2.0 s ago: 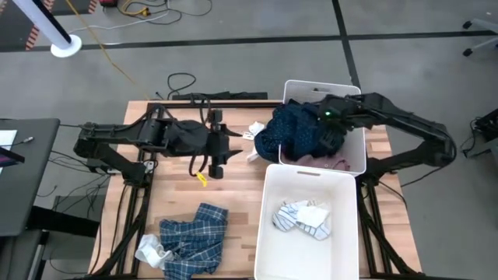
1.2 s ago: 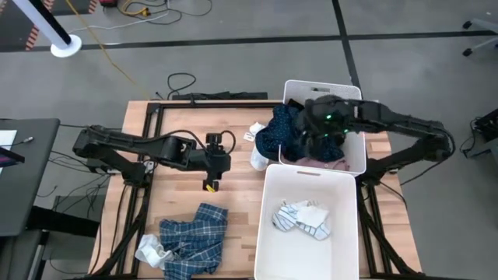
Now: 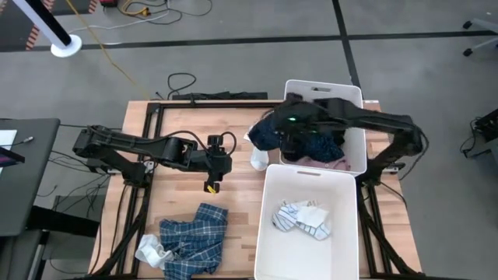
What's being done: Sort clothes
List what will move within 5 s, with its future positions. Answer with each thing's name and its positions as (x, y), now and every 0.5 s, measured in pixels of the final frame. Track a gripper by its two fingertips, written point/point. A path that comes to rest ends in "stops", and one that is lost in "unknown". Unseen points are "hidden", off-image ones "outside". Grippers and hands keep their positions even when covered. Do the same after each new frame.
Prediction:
navy dotted garment: (294, 136) (304, 138) (313, 141) (314, 145) (314, 147) stops
white sock with tag: (258, 146) (258, 146) (258, 146) (258, 146) (258, 146) (258, 146) (258, 146) (258, 145) (256, 144) (250, 145) (242, 150)
robot's left gripper: (231, 160)/(230, 170) (231, 159)/(230, 170) (239, 158)/(238, 169) (253, 154)/(252, 163) (259, 144)/(257, 153) (254, 130)/(253, 138) (258, 129)/(258, 142) (256, 129)/(256, 131) (251, 131)/(251, 131) (242, 127)/(242, 127) (234, 131)/(234, 131)
robot's right gripper: (277, 124)/(277, 124) (324, 110)/(325, 110) (320, 136)/(321, 136) (314, 149)/(315, 147) (310, 160)/(312, 154) (308, 169)/(309, 156) (306, 172)/(307, 159) (306, 172)/(306, 159) (306, 174)/(307, 161) (306, 176)/(306, 163) (309, 167)/(308, 152)

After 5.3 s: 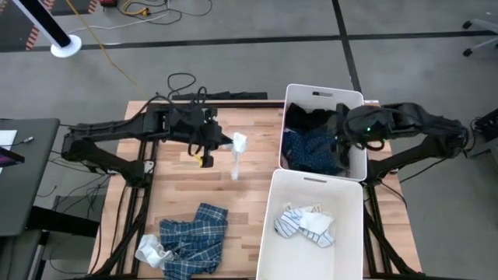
white sock with tag: (237, 152) (244, 158) (237, 174) (234, 179) (256, 197) (300, 223) (309, 239) (301, 244) (300, 247) (302, 250) (303, 254)
blue plaid shorts: (195, 242) (195, 242) (195, 242) (195, 242) (195, 242) (195, 242) (195, 242) (195, 242) (196, 239) (199, 235) (202, 231)
robot's left gripper: (233, 142)/(233, 142) (235, 150)/(235, 150) (233, 162)/(233, 162) (232, 167)/(232, 167) (230, 174)/(229, 177) (218, 176)/(214, 192) (214, 209)/(207, 224) (209, 237)/(200, 257) (204, 249)/(196, 270) (208, 236)/(205, 254) (211, 239)/(211, 241)
robot's right gripper: (315, 149)/(317, 133) (276, 165)/(273, 147) (245, 175)/(242, 157) (237, 177)/(237, 174) (251, 186)/(251, 186) (315, 218)/(315, 218) (314, 232)/(314, 232) (308, 241)/(308, 241) (309, 244)/(309, 244) (312, 247)/(312, 246) (319, 248)/(315, 238)

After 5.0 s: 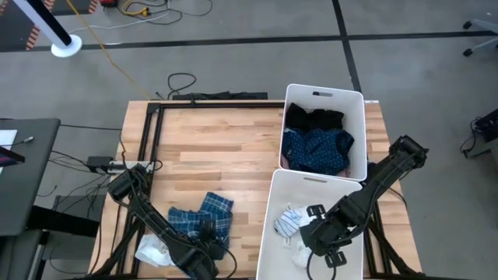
blue plaid shorts: (202, 231) (209, 229) (217, 227) (227, 224) (241, 221) (244, 218) (239, 207) (249, 179) (267, 157) (294, 131) (310, 110)
robot's left gripper: (211, 239)/(211, 241) (221, 237)/(220, 239) (222, 229)/(222, 231) (230, 238)/(229, 240) (243, 233)/(243, 235) (248, 232)/(247, 234) (249, 227)/(248, 232) (232, 199)/(230, 217) (211, 194)/(209, 212) (193, 197)/(192, 214) (184, 204)/(185, 221)
robot's right gripper: (319, 248)/(315, 238) (316, 254)/(309, 238) (305, 246)/(297, 230) (283, 246)/(275, 230) (263, 238)/(252, 217) (249, 219)/(240, 199) (244, 204)/(243, 202) (254, 180)/(254, 178) (279, 155)/(280, 152) (310, 127)/(311, 125) (328, 105)/(330, 103)

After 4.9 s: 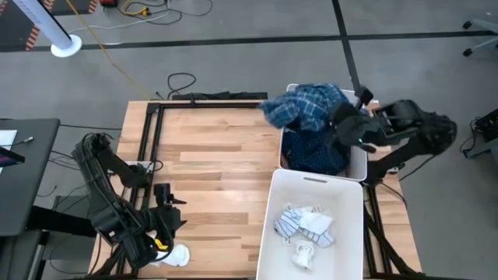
blue plaid shorts: (309, 109) (315, 115) stops
white sock: (162, 252) (162, 252) (162, 252) (162, 252) (162, 252) (163, 252) (166, 251) (171, 250) (178, 246) (196, 234) (214, 222)
robot's left gripper: (186, 203)/(186, 220) (178, 213)/(179, 230) (168, 222)/(169, 239) (161, 226)/(163, 241) (158, 243)/(159, 258) (158, 242)/(159, 256) (164, 243)/(164, 252) (166, 246)/(166, 247) (170, 245)/(170, 245) (189, 246)/(189, 246) (202, 229)/(202, 229)
robot's right gripper: (327, 108)/(328, 106) (333, 108)/(335, 106) (320, 122)/(322, 120) (320, 125)/(323, 122) (315, 126)/(325, 116) (313, 122)/(322, 110) (315, 131)/(323, 118) (305, 146)/(308, 129) (311, 173)/(307, 153) (310, 191)/(304, 170) (297, 216)/(289, 196)

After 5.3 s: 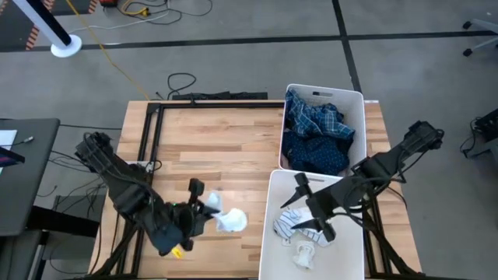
white sock with tag: (304, 254) (304, 254) (304, 254) (304, 254) (304, 254) (304, 254) (304, 254) (304, 254) (300, 253) (294, 250) (284, 248)
white sock: (225, 215) (252, 198) (264, 200) (264, 200) (297, 218) (317, 224) (314, 222) (308, 222) (302, 220) (296, 218) (287, 215)
white bin of light clothes: (312, 227) (312, 227) (312, 227) (312, 227) (312, 227) (312, 227) (312, 227) (312, 227) (307, 227) (299, 226) (288, 225)
robot's left gripper: (218, 214)/(218, 214) (245, 194)/(245, 194) (259, 197)/(259, 197) (260, 203)/(260, 203) (256, 205)/(251, 221) (219, 191)/(217, 212) (195, 188)/(196, 208) (181, 192)/(183, 213) (176, 201)/(177, 221) (188, 212)/(190, 230) (218, 226)/(214, 244)
robot's right gripper: (291, 226)/(282, 205) (277, 225)/(269, 203) (270, 215)/(266, 192) (268, 204)/(267, 203) (301, 225)/(301, 225) (329, 225)/(329, 225) (324, 228)/(324, 228) (309, 223)/(308, 220) (293, 218)/(288, 204) (269, 213)/(263, 199) (246, 207)/(239, 193)

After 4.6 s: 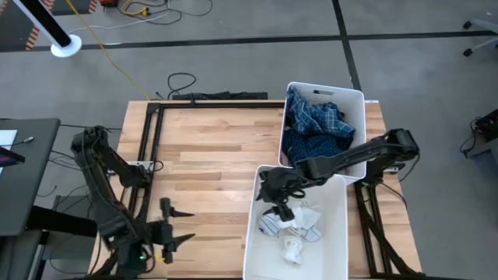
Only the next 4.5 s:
white sock with tag: (293, 250) (282, 248) (271, 247) stops
white sock: (295, 217) (284, 215) (274, 213) stops
white bin of light clothes: (297, 226) (285, 224) (273, 223) stops
robot's left gripper: (193, 215)/(194, 233) (223, 227)/(218, 244) (221, 207)/(216, 224) (208, 187)/(204, 203) (205, 182)/(202, 198) (205, 184)/(201, 200) (203, 183)/(200, 198) (203, 184)/(200, 199) stops
robot's right gripper: (264, 213)/(258, 198) (243, 206)/(237, 192) (267, 214)/(255, 198) (336, 222)/(324, 204) (349, 250)/(334, 235) (355, 255)/(340, 243) (346, 235)/(336, 226) (328, 220)/(323, 213) (322, 219)/(318, 212) (322, 218)/(318, 212)

